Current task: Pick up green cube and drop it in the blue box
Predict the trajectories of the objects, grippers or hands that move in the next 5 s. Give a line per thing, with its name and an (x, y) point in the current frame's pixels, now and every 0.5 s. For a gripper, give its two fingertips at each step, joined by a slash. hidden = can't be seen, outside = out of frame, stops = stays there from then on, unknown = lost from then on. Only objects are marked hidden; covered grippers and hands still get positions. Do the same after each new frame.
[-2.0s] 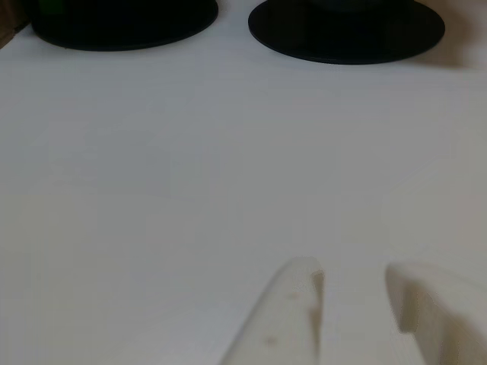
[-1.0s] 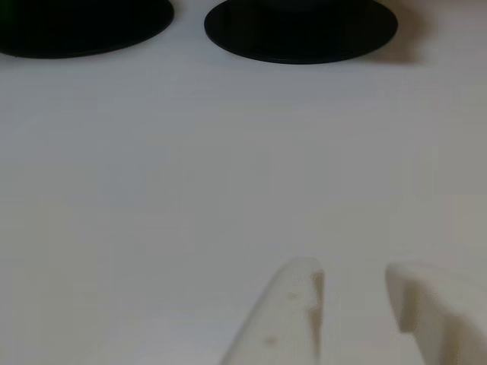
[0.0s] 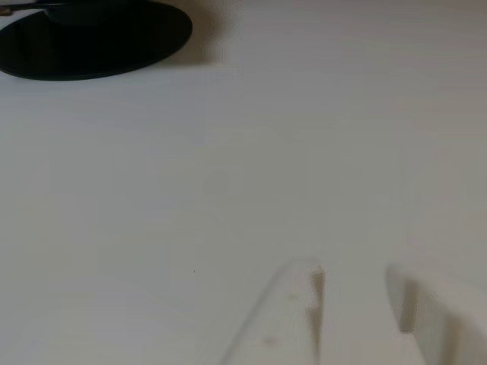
green cube: hidden hidden hidden hidden hidden hidden (368, 327) (354, 326) (340, 330) (326, 355) hidden

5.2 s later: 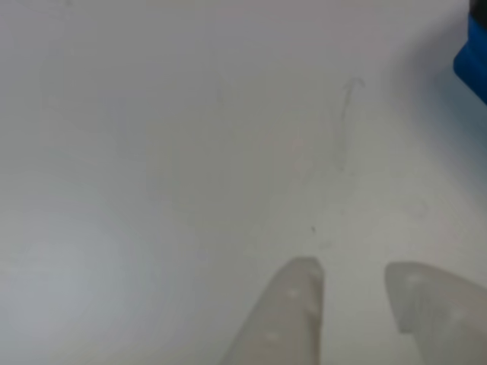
green cube: hidden hidden (329, 179) (329, 179) (329, 179) (357, 150) (383, 166) (408, 200) (444, 269) (447, 273) (449, 274)
white robot gripper: (313, 263)/(393, 268) (313, 263)/(393, 268) (313, 263)/(393, 268) (313, 263)/(393, 268) (313, 263)/(448, 263) (313, 263)/(483, 260) (313, 263)/(485, 260) stops

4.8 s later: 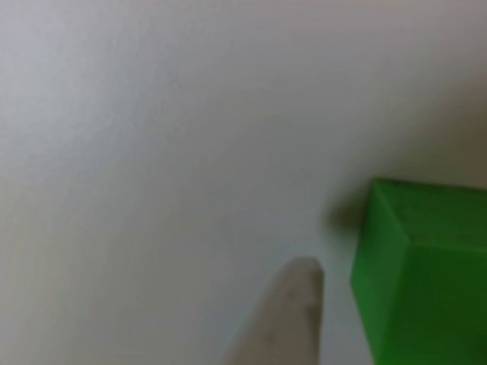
green cube: (449, 275) (449, 273) (450, 270) (450, 268) (450, 268) (427, 268) (409, 268) stops
white robot gripper: (313, 263)/(485, 260) (313, 263)/(485, 260) (313, 263)/(485, 260) (313, 263)/(485, 260) (313, 263)/(485, 260) (313, 263)/(472, 261) (313, 263)/(460, 262) stops

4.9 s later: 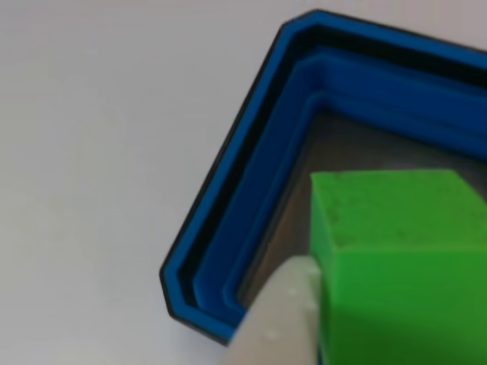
green cube: (408, 268) (408, 268) (408, 268) (408, 268) (407, 284) (405, 282) (380, 222) (363, 184) (363, 186) (362, 188) hidden
white robot gripper: (313, 262)/(459, 262) (313, 262)/(459, 262) (313, 262)/(459, 262) (313, 262)/(459, 262) (313, 262)/(475, 260) stops

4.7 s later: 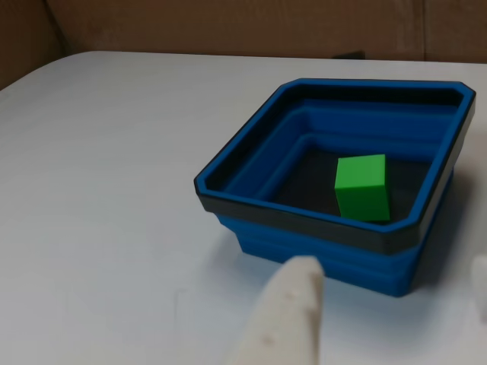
white robot gripper: (313, 262)/(479, 260) (313, 263)/(478, 260) (313, 263)/(478, 260) (313, 263)/(464, 261) (313, 263)/(429, 265) (313, 263)/(394, 268) (313, 263)/(379, 270) stops

